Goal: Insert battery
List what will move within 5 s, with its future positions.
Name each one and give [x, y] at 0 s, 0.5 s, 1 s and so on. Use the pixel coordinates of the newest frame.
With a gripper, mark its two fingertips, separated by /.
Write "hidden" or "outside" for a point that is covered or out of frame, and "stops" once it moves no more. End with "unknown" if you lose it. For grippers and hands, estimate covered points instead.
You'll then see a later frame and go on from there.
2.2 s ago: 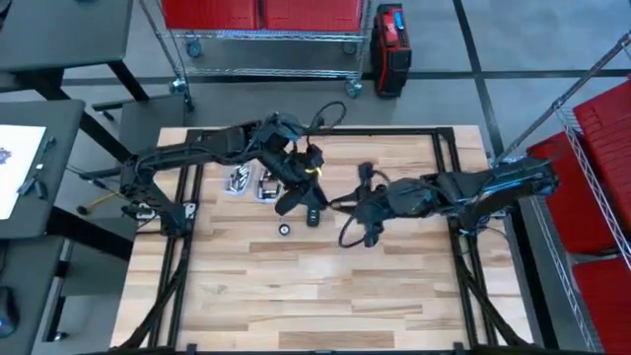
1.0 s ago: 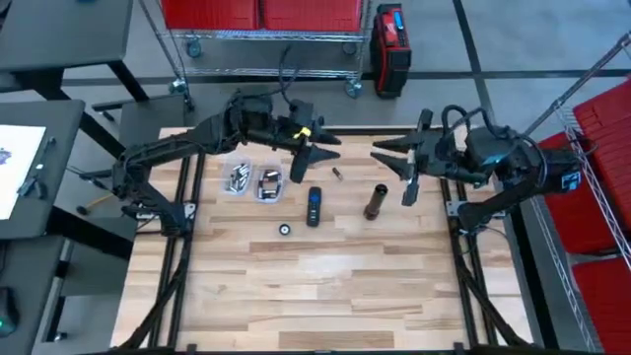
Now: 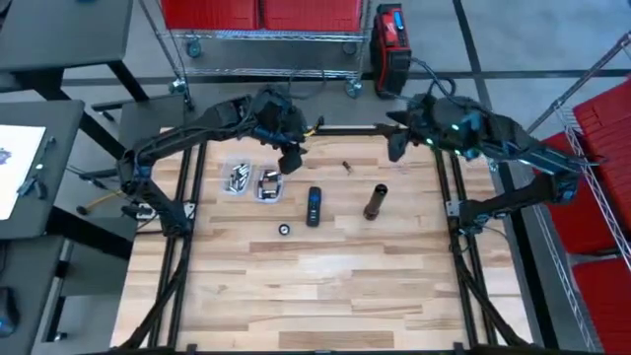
black and copper battery: [347, 167] [349, 166] [349, 166] [349, 166] [349, 166] [349, 165] hidden hidden [395, 162] [405, 177] [412, 179]
left gripper: [299, 158]/[308, 151] [284, 158]/[297, 151] [270, 152]/[285, 144] [264, 149]/[278, 139] [263, 149]/[277, 140] [262, 149]/[277, 140] [262, 149]/[277, 140] [266, 154]/[277, 143] [287, 159]/[289, 146] [330, 163]/[327, 150] [357, 201]/[359, 185]
right gripper: [376, 126]/[385, 113] [347, 128]/[359, 111] [340, 150]/[355, 138] [343, 163]/[357, 153] [345, 167]/[355, 160] [346, 167]/[352, 162] [351, 152]/[356, 147] [367, 143]/[370, 138] [390, 160]/[390, 155] [400, 177]/[401, 172] [407, 179]/[408, 174]

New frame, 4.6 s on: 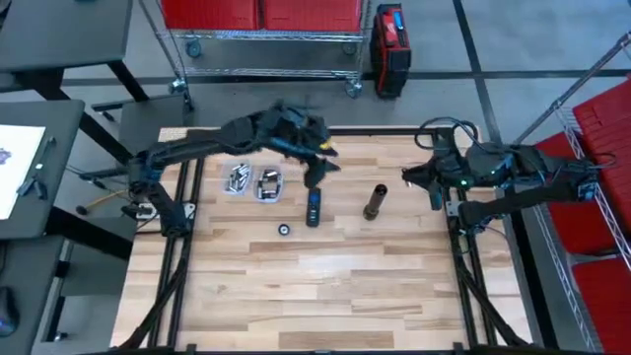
black flashlight body: [376, 202] [376, 202] [376, 203] [377, 204] [377, 204] [375, 199] [373, 193] [372, 197] [371, 193] [370, 186] [370, 187]
black and copper battery: [406, 177] [413, 179] [413, 181] [411, 182] [404, 181] [390, 174] [376, 168] hidden hidden hidden hidden
left gripper: [340, 169]/[337, 154] [362, 209]/[365, 193] [372, 210]/[374, 194] [380, 211]/[382, 195] [380, 209]/[382, 197] [378, 204]/[379, 193] [377, 198]/[376, 189] [377, 201]/[375, 192] [376, 199]/[375, 190] [375, 193]/[374, 184] [374, 193]/[373, 184]
right gripper: [401, 177]/[402, 173] [408, 179]/[409, 175] [408, 181]/[409, 176] [406, 182]/[407, 177] [400, 181]/[400, 176] [386, 176]/[387, 171] [373, 171]/[373, 166] [368, 174]/[368, 169] [374, 178]/[374, 168] [384, 187]/[384, 167] [373, 191]/[373, 172]

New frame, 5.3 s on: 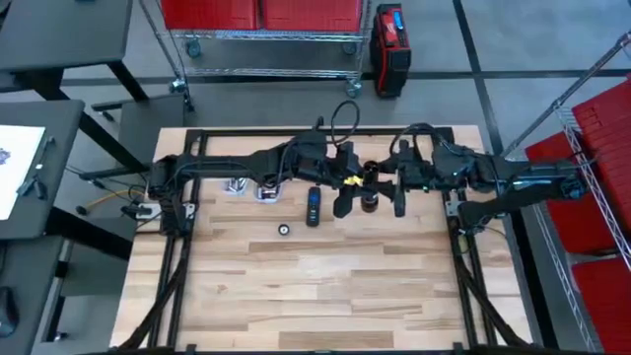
left gripper: [374, 193]/[373, 184] [352, 192]/[350, 178] [333, 191]/[331, 173] [331, 192]/[329, 174] [331, 191]/[329, 174] [321, 191]/[321, 175] [296, 190]/[301, 178] [271, 188]/[280, 181] stops
right gripper: [367, 185]/[368, 169] [371, 185]/[373, 170] [374, 186]/[377, 173] [371, 190]/[374, 178] [368, 192]/[374, 179] [369, 190]/[378, 171] [374, 178]/[384, 158] [379, 167]/[389, 145] [380, 162]/[391, 142] [381, 158]/[393, 139] [382, 154]/[395, 136]

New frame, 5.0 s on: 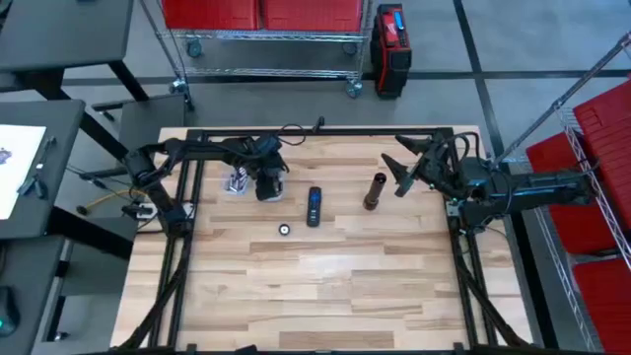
black and silver battery: hidden hidden [292, 146] [327, 146] [345, 153] [345, 152] [348, 134] [350, 116] [353, 99] stops
left gripper: [273, 185]/[279, 180] [281, 167]/[286, 161] [294, 152]/[298, 144] [327, 154]/[331, 147] [345, 159]/[347, 153] [344, 159]/[347, 153] [348, 145]/[350, 136] [353, 130]/[352, 119] [357, 116]/[355, 103] [352, 108]/[352, 93] [354, 108]/[351, 95]
right gripper: [382, 154]/[395, 136] [385, 148]/[399, 132] [386, 146]/[400, 130] [368, 156]/[378, 136] [347, 161]/[350, 141] [341, 160]/[339, 145] [345, 138]/[345, 125] [350, 116]/[351, 106] [354, 94]/[357, 86] stops

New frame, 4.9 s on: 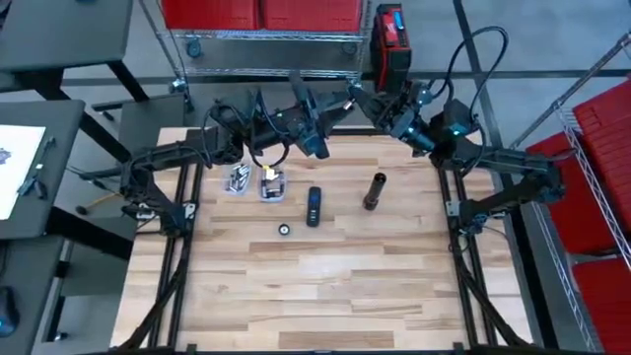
black and silver battery: [350, 103] [351, 101] [351, 100] [352, 99] [340, 119] [340, 120] [340, 123] [339, 124] [339, 124] [338, 125] [336, 137]
left gripper: [354, 108]/[351, 95] [353, 106]/[351, 97] [352, 104]/[350, 97] [351, 103]/[348, 97] [339, 122]/[337, 115] [339, 123]/[337, 116] [339, 126]/[337, 119] [338, 127]/[336, 120] [338, 127]/[336, 120] [337, 128]/[335, 121] [334, 140]/[334, 133]
right gripper: [351, 96]/[353, 88] [352, 95]/[354, 87] [383, 105]/[387, 91] [413, 115]/[421, 96] [413, 183]/[421, 171] [388, 205]/[394, 192] [382, 203]/[388, 190] [375, 200]/[382, 185] [370, 199]/[378, 185] [369, 198]/[376, 187] [369, 190]/[375, 180]

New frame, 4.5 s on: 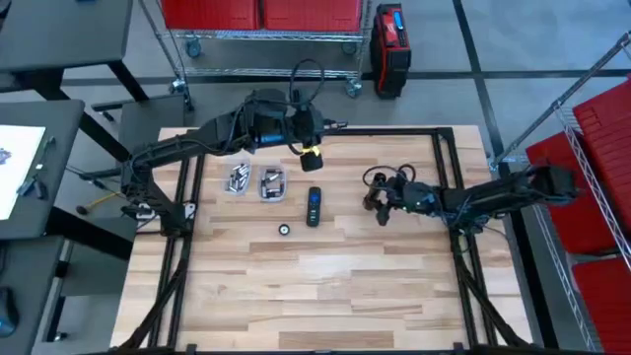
black flashlight body: [375, 191] [374, 183] [374, 175] [369, 181] [363, 188] [363, 187] [355, 192] [352, 188] [351, 185] [349, 192] [350, 197]
black and silver battery: [338, 125] [336, 137] [333, 149] [337, 162] [335, 177] [339, 178] hidden hidden hidden hidden hidden
left gripper: [337, 128]/[335, 121] [334, 140]/[334, 133] [331, 151]/[332, 145] [335, 165]/[337, 159] [331, 179]/[333, 174] [335, 182]/[338, 176] [331, 189]/[335, 182] [328, 182]/[330, 172] [320, 173]/[322, 161] [291, 170]/[301, 163] [291, 171]/[302, 164]
right gripper: [369, 198]/[376, 187] [369, 190]/[375, 180] [369, 182]/[375, 173] [364, 187]/[370, 178] [359, 193]/[364, 183] [359, 192]/[364, 182] [353, 197]/[357, 187] [350, 194]/[355, 184] [347, 191]/[353, 182] [343, 201]/[346, 189] [343, 204]/[346, 188]

